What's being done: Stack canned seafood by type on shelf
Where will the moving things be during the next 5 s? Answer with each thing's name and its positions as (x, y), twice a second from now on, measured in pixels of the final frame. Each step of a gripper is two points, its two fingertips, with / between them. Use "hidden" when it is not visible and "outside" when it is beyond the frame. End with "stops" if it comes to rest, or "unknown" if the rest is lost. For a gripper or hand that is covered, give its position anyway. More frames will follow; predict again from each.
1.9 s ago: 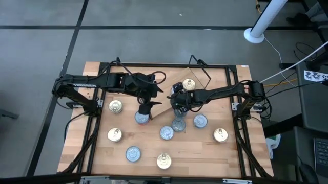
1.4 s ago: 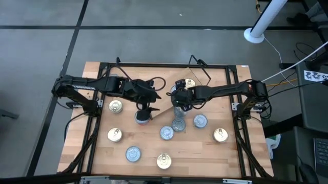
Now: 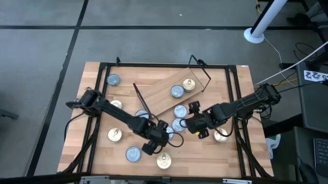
silver-lid seafood can: (167, 133) (167, 133) (167, 133) (167, 132) (167, 131) (166, 130) (168, 127) (170, 124) (172, 122) (173, 120) (174, 119)
silver-lid seafood can: (178, 125) (178, 125) (178, 125) (178, 125) (179, 125) (180, 125) (181, 125) (182, 125) (184, 124) (186, 124) (187, 124)
robot's left gripper: (164, 136)/(159, 144) (164, 133)/(160, 140) (163, 134)/(161, 137) (162, 135)/(161, 137) (162, 135)/(162, 136) (162, 136)/(162, 136) (164, 133)/(164, 133) (168, 129)/(168, 129) (171, 126)/(171, 126) (173, 125)/(173, 125) (173, 125)/(173, 125)
robot's right gripper: (192, 125)/(189, 114) (190, 126)/(187, 115) (190, 126)/(187, 115) (190, 126)/(187, 115) (193, 125)/(190, 114) (185, 129)/(183, 119) (184, 130)/(180, 121) (179, 131)/(176, 122) (177, 129)/(174, 120) (176, 129)/(174, 120) (176, 125)/(175, 118)

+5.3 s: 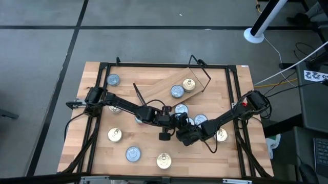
silver-lid seafood can: (174, 119) (175, 117) (176, 114) (178, 97) (177, 90) stops
robot's left gripper: (173, 124)/(173, 125) (171, 119)/(170, 125) (167, 113)/(167, 118) (167, 110)/(166, 115) stops
robot's right gripper: (176, 124)/(175, 121) (175, 125)/(173, 121) (180, 119)/(178, 116) (181, 99)/(180, 95) (179, 94)/(178, 89) (180, 92)/(179, 87) (180, 93)/(179, 88) (179, 93)/(179, 87) (180, 93)/(179, 85) (179, 95)/(178, 87) (180, 97)/(177, 89)

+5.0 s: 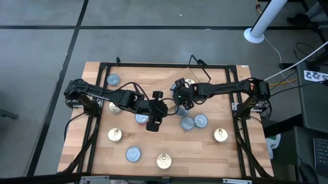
robot's left gripper: (167, 110)/(166, 115) (167, 112)/(166, 117) (153, 123)/(153, 128) (158, 131)/(157, 137) (143, 125)/(143, 130) (141, 121)/(142, 126) (141, 121)/(141, 125) (141, 122)/(141, 123) (143, 124)/(143, 124) (146, 126)/(146, 126) (148, 127)/(148, 127)
robot's right gripper: (180, 97)/(177, 89) (179, 92)/(177, 84) (187, 105)/(185, 96) (190, 122)/(187, 113) (177, 128)/(175, 119) (172, 129)/(170, 119) (169, 129)/(167, 120) (169, 129)/(167, 120) (165, 131)/(162, 123) (159, 132)/(155, 125) (156, 130)/(153, 123)

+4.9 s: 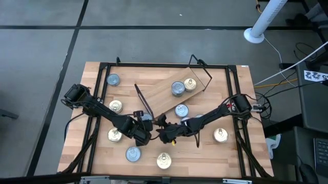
silver-lid seafood can: (146, 120) (146, 120) (146, 120) (146, 120) (145, 121) (143, 123) (140, 126) hidden hidden hidden (136, 133)
robot's left gripper: (147, 126)/(147, 126) (147, 127)/(147, 127) (147, 127)/(147, 127) (147, 127)/(147, 127) (148, 128)/(148, 129) (147, 128)/(148, 131) (140, 140)/(141, 144) (142, 146)/(142, 150) (142, 145)/(142, 149) (141, 143)/(141, 146) (138, 139)/(138, 140)
robot's right gripper: (156, 130)/(153, 123) (154, 129)/(151, 123) (153, 126)/(151, 121) (152, 126)/(150, 121) (151, 125)/(150, 122) (150, 125)/(150, 123) (151, 125)/(150, 123) (151, 127)/(150, 122) stops

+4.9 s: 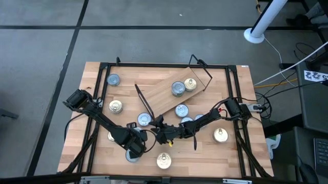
silver-lid seafood can: (136, 133) (136, 132) (137, 130) (141, 131) (144, 132) (145, 131) (146, 130) (148, 129) (152, 126) (154, 125) (154, 125)
silver-lid seafood can: (145, 119) (145, 119) (145, 118) (145, 118) (145, 118) (145, 118) (144, 117) (143, 116) (142, 114) stops
robot's left gripper: (138, 139)/(138, 140) (138, 137)/(138, 141) (139, 137)/(139, 137) (141, 138)/(141, 138) (145, 138)/(145, 138) (145, 138)/(145, 138) (146, 136)/(146, 136) (147, 134)/(147, 134) (148, 130)/(148, 130) (149, 129)/(149, 129) (152, 132)/(152, 132)

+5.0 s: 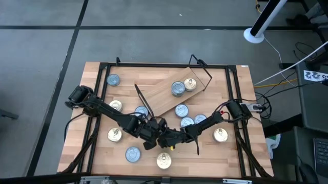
silver-lid seafood can: (154, 125) (155, 125) (160, 119) (165, 113) (170, 108) (167, 105) (165, 103) (165, 100) stops
robot's left gripper: (152, 132)/(152, 132) (152, 132)/(152, 134) (150, 135)/(151, 139) (148, 134)/(149, 137) (149, 133)/(149, 136) (149, 133)/(149, 136) (149, 133)/(149, 136) (149, 133)/(149, 136) (149, 133)/(149, 136) (143, 130)/(143, 133) (141, 124)/(142, 127)
robot's right gripper: (154, 133)/(152, 127) (154, 131)/(153, 128) (159, 130)/(158, 127) (168, 124)/(166, 121) (171, 110)/(170, 106) (170, 101)/(169, 97) (169, 105)/(167, 99) (170, 103)/(169, 96) (173, 100)/(172, 93) (176, 102)/(175, 96) (182, 108)/(180, 102)

